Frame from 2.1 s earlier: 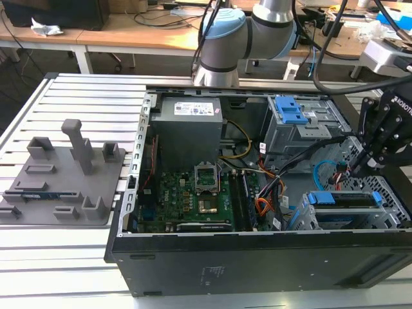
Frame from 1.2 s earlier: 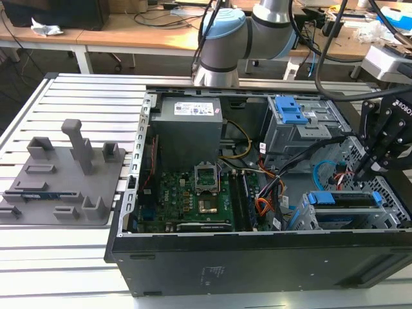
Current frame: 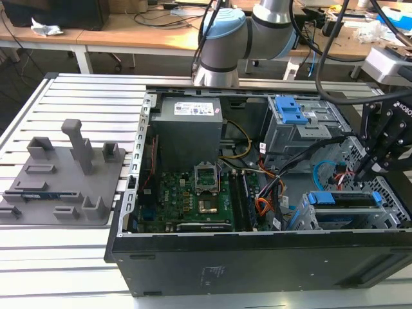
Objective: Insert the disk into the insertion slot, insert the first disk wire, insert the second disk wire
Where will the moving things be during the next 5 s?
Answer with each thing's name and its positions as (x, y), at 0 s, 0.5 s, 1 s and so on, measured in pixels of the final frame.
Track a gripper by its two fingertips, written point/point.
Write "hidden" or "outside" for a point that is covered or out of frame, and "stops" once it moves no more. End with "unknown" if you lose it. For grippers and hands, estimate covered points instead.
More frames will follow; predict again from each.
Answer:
gripper: (360, 172)/(363, 175) (361, 174)/(364, 177) (362, 175)/(364, 178) (361, 176)/(363, 179) (361, 177)/(363, 180) (360, 178)/(362, 182) (360, 180)/(362, 184) (360, 181)/(362, 185) (359, 183)/(361, 186) stops

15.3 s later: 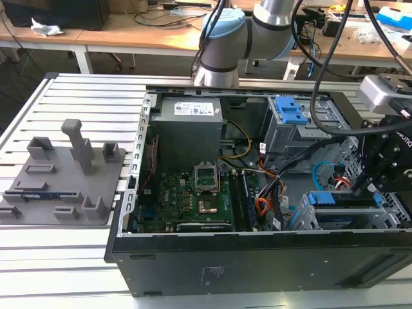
gripper: (357, 189)/(359, 193) (360, 177)/(369, 190) (359, 169)/(374, 192) (359, 169)/(374, 192) (359, 169)/(374, 192) (359, 169)/(374, 193) (356, 165)/(371, 187) (363, 163)/(379, 184) (352, 160)/(367, 179) (351, 156)/(360, 168) (349, 157)/(355, 163)

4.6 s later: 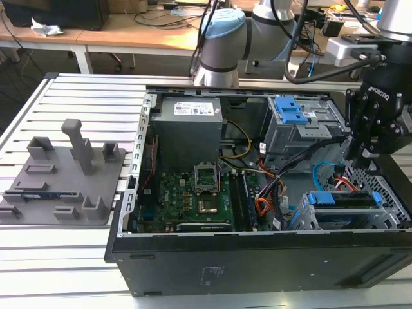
gripper: (351, 156)/(359, 165) (349, 157)/(355, 164) (344, 159)/(350, 166) (341, 161)/(347, 167) (339, 162)/(345, 169) (338, 164)/(344, 171) (339, 167)/(341, 170) (339, 167)/(341, 170) (342, 167)/(344, 170) (346, 167)/(348, 170) (342, 163)/(344, 165)

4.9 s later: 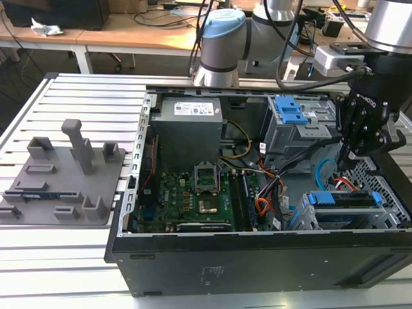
blue SATA data cable: (325, 168) (326, 170) (328, 173) (328, 173) stops
gripper: (342, 163)/(344, 165) (344, 166)/(345, 169) (347, 173)/(349, 176) (347, 173)/(349, 176) (348, 175)/(350, 178) (349, 178)/(351, 181) (350, 181)/(352, 185) stops

